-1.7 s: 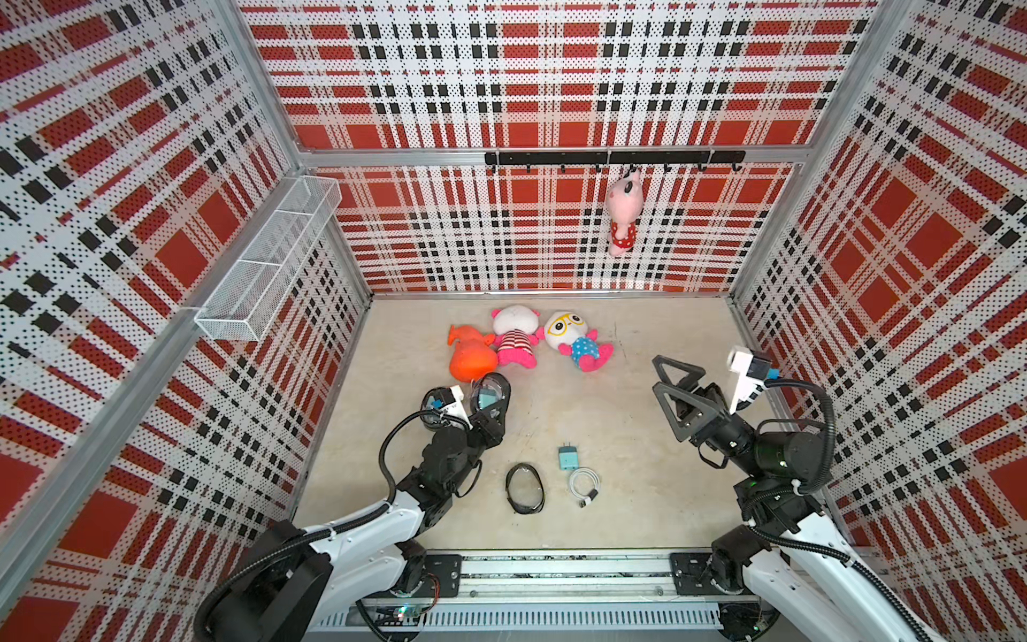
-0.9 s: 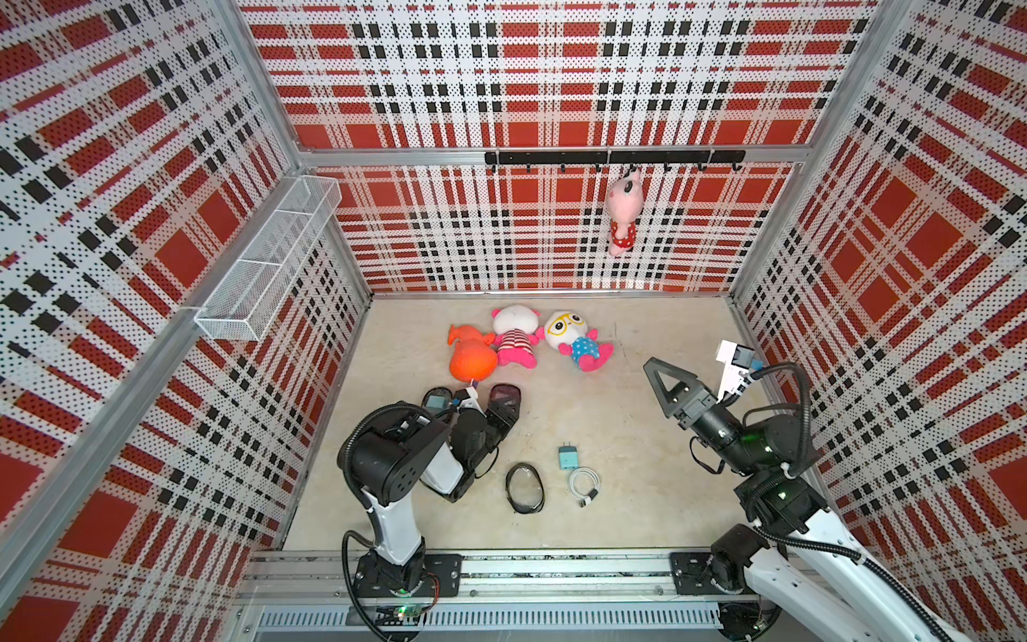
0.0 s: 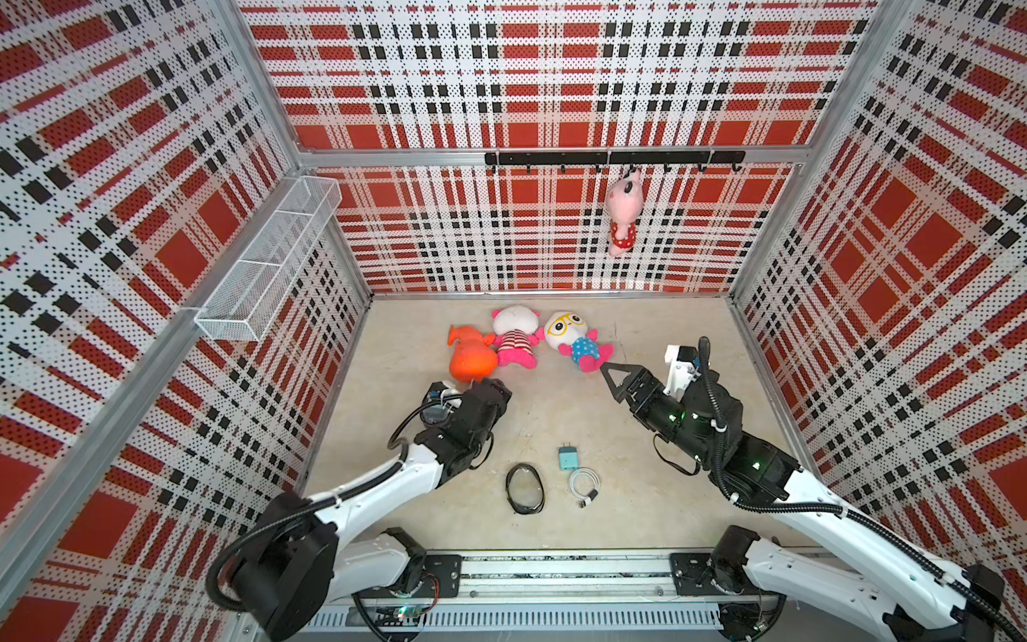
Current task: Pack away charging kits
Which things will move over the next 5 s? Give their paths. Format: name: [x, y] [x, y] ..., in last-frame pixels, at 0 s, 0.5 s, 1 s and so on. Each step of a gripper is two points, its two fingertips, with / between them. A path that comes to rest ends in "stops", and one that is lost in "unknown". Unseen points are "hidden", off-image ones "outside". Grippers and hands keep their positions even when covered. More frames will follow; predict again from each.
robot's left gripper: [479, 414]/[498, 382] [489, 420]/[521, 400] [538, 472]/[575, 468] [531, 477]/[565, 471] [527, 479]/[555, 473] [527, 479]/[542, 476] [529, 479]/[534, 478] [537, 469]/[538, 469] [541, 455]/[542, 455] [516, 451]/[517, 451] [512, 449]/[513, 448]
robot's right gripper: [603, 366]/[623, 387] [623, 397]/[647, 416] [616, 426]/[644, 440] [613, 435]/[640, 448] [613, 434]/[640, 447] [613, 433]/[639, 446] [612, 433]/[638, 446] [612, 436]/[634, 447] [590, 467]/[614, 472] [591, 484]/[614, 485] [590, 480]/[594, 480]

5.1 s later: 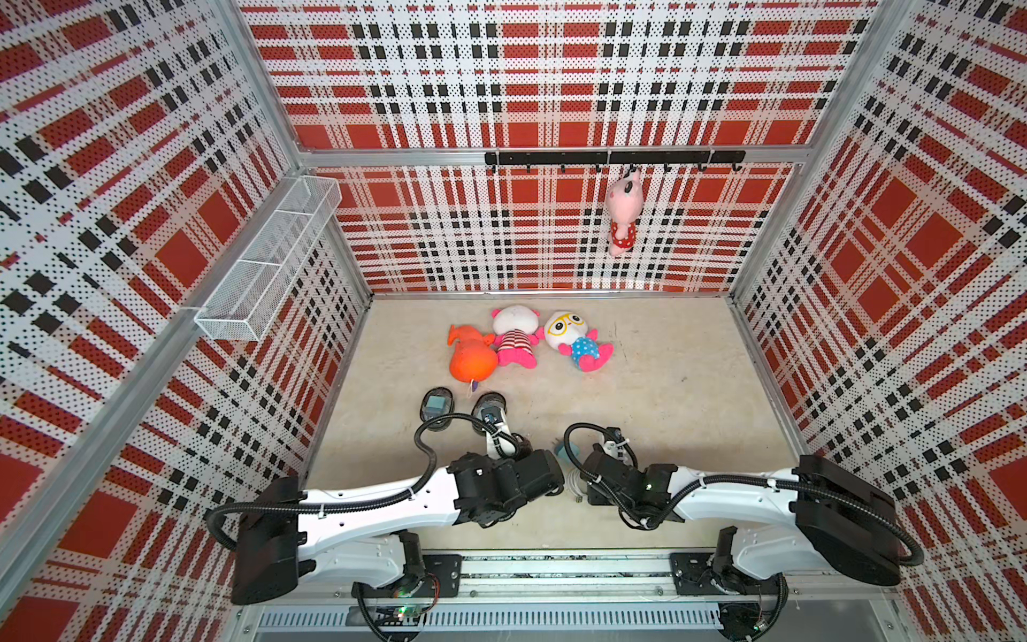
black zip pouch with clear window: hidden hidden hidden hidden [638, 404] [636, 410] [637, 406] [628, 404] [620, 403] [611, 401] [552, 374]
coiled white cable: [583, 483] hidden hidden [645, 407] [645, 400] hidden hidden hidden hidden hidden hidden
robot's left gripper: [514, 447]/[514, 447] [561, 396]/[562, 396] [616, 379]/[617, 379] [624, 389]/[625, 389] [628, 399]/[629, 399] [644, 405]/[645, 405] [649, 402]/[649, 402] [645, 401]/[645, 401] [622, 398]/[623, 398] [610, 386]/[611, 386] [548, 361]/[548, 361]
robot's right gripper: [595, 480]/[598, 481] [633, 420]/[636, 421] [641, 404]/[643, 405] [649, 406]/[652, 408] [652, 406]/[654, 408] [649, 411]/[650, 414] [645, 415]/[647, 417] [640, 415]/[647, 423] [641, 409]/[655, 422] [628, 406]/[650, 418] [573, 434]/[599, 428]

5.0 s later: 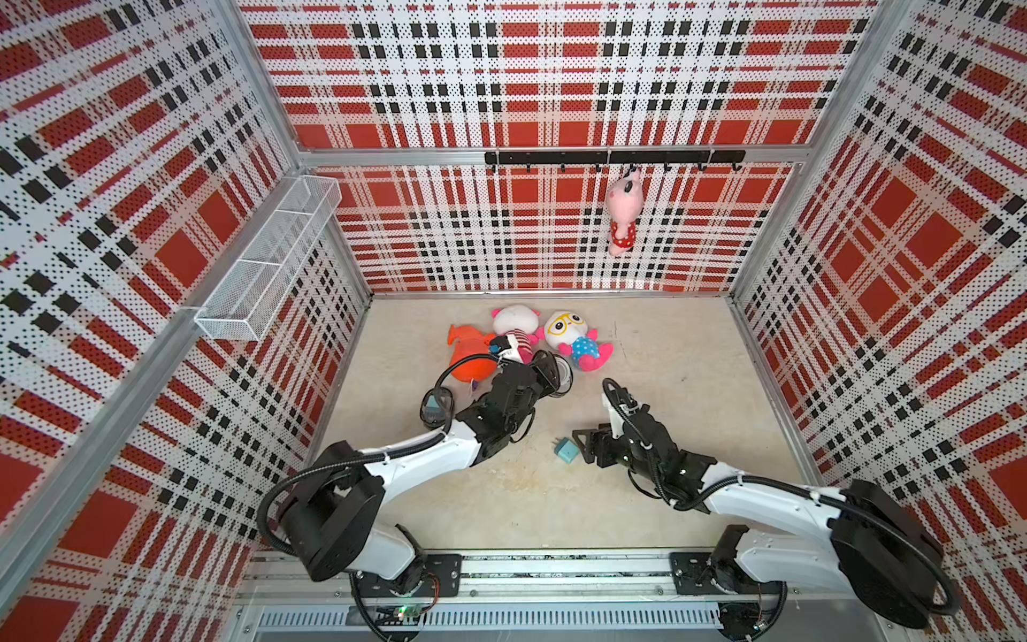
black zip pouch with clear window: [552, 374] [532, 383] [542, 394] [564, 407] [594, 421] [612, 423] [616, 427] [611, 431] stops
teal charger plug: [566, 451] hidden hidden hidden hidden hidden hidden hidden hidden [610, 438] [609, 437]
robot's left gripper: [548, 361]/[548, 361] [523, 370]/[524, 369] [518, 377]/[519, 377] [521, 379]/[522, 378] [594, 404]/[595, 404] [618, 410]/[618, 410] [624, 413]/[624, 413] [621, 418]/[621, 417] [618, 417]/[619, 417] [597, 428]/[613, 421] [580, 419]/[600, 408]
robot's right gripper: [573, 434]/[599, 428] [542, 441]/[565, 432] [545, 455]/[567, 448] [555, 455]/[572, 451] [607, 415]/[622, 418] [617, 423]/[632, 427] [621, 424]/[636, 429] [616, 429]/[629, 435] [611, 427]/[629, 434] [625, 423]/[642, 431] [627, 431]/[635, 435]

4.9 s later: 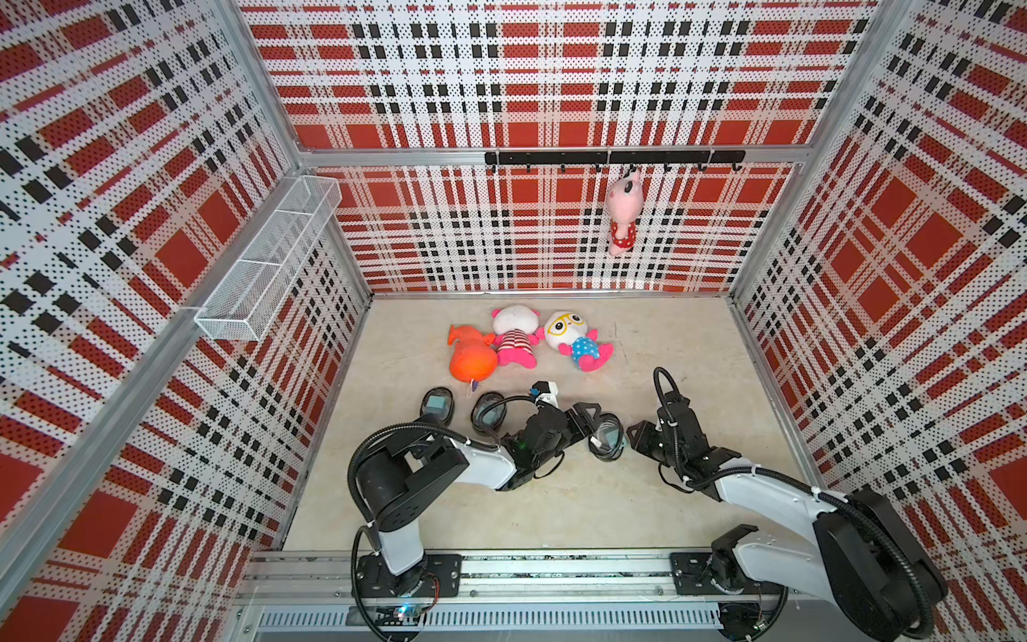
teal charger plug: [610, 437] [607, 441] [604, 445] [602, 449] [599, 452] [599, 460] [603, 457] [605, 449] [599, 450] stops
robot's left gripper: [579, 419]/[599, 408] [603, 422]/[625, 414] [591, 424]/[614, 415] [579, 422]/[604, 413] [578, 428]/[598, 421] [591, 435]/[611, 428] [590, 434]/[610, 426] [575, 430]/[596, 420] [578, 429]/[596, 421] [591, 427]/[606, 421] [588, 438]/[603, 431]
robot's right gripper: [629, 430]/[638, 435] [615, 439]/[618, 440] [622, 428]/[631, 432] [616, 428]/[630, 435] [603, 436]/[614, 441] [603, 447]/[612, 452] [607, 443]/[609, 444] [609, 431]/[622, 436] [607, 442]/[621, 449] [598, 450]/[609, 456] [598, 444]/[607, 449]

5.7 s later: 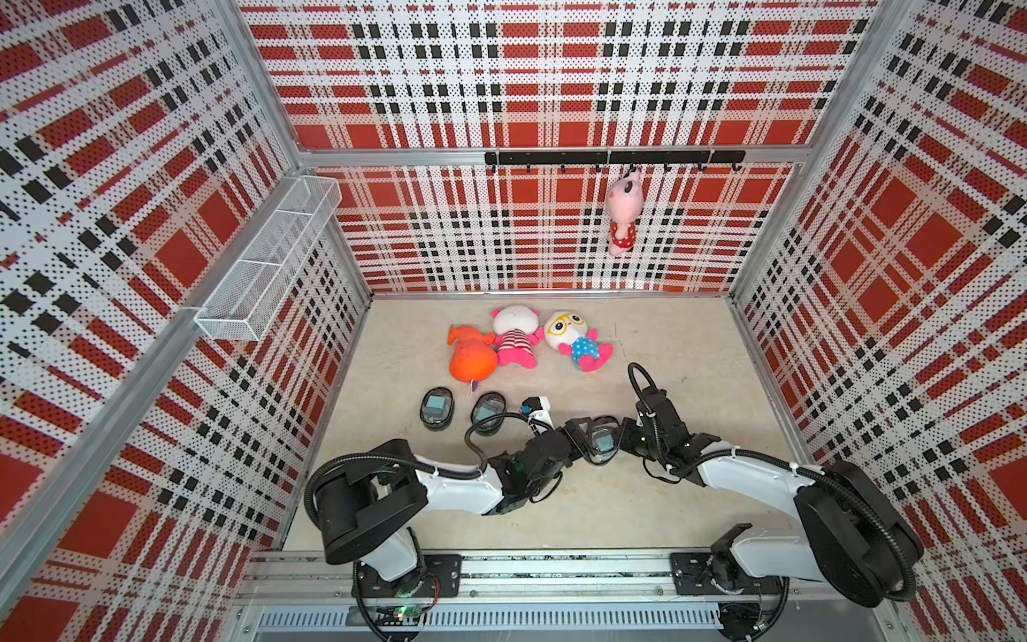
black zip pouch with clear window: [600, 440] [590, 440] [580, 441] stops
teal charger plug: [602, 441] [592, 441] [582, 441] stops
robot's left gripper: [573, 429]/[590, 420] [553, 423]/[570, 412] [541, 427]/[559, 416] [544, 426]/[562, 415] [551, 426]/[574, 414] [544, 428]/[573, 415] [551, 425]/[577, 418] [561, 427]/[587, 421] stops
robot's right gripper: [615, 432]/[617, 433] [591, 427]/[593, 428] [580, 437]/[595, 438] [585, 440]/[589, 441] stops

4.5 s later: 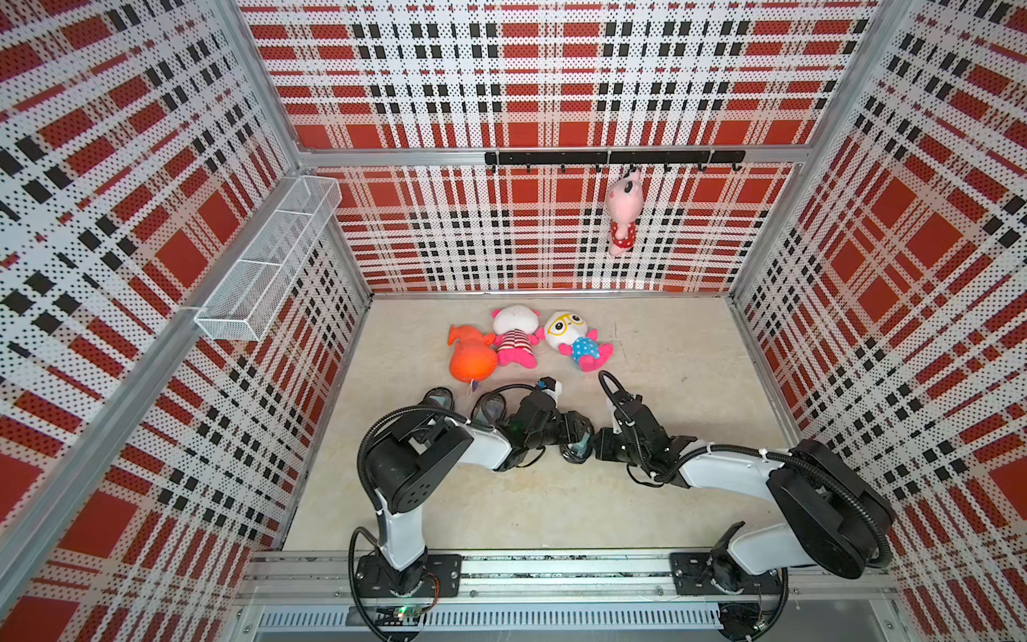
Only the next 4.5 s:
black zip pouch with clear window: [576, 438] [576, 438] [577, 438] [578, 437] [578, 409] [585, 394] [603, 399] [607, 401] [594, 390] [591, 385]
teal charger plug: [579, 445] [581, 443] [581, 442] [583, 440] [583, 411] [593, 396] hidden hidden hidden hidden
robot's left gripper: [568, 425]/[588, 423] [569, 426]/[589, 427] [578, 426]/[590, 427] [581, 426]/[591, 426] [580, 417]/[589, 416] [583, 357]/[593, 359] [596, 364]/[614, 372] [601, 372]/[622, 381] [589, 359]/[609, 365] [586, 356]/[606, 361]
robot's right gripper: [592, 440]/[595, 441] [590, 440]/[592, 440] [590, 441]/[592, 441] [590, 441]/[596, 442] [587, 420]/[602, 422] [603, 419]/[616, 407] [581, 441]/[594, 421] [598, 438]/[611, 418] [583, 447]/[593, 429] [584, 444]/[592, 428]

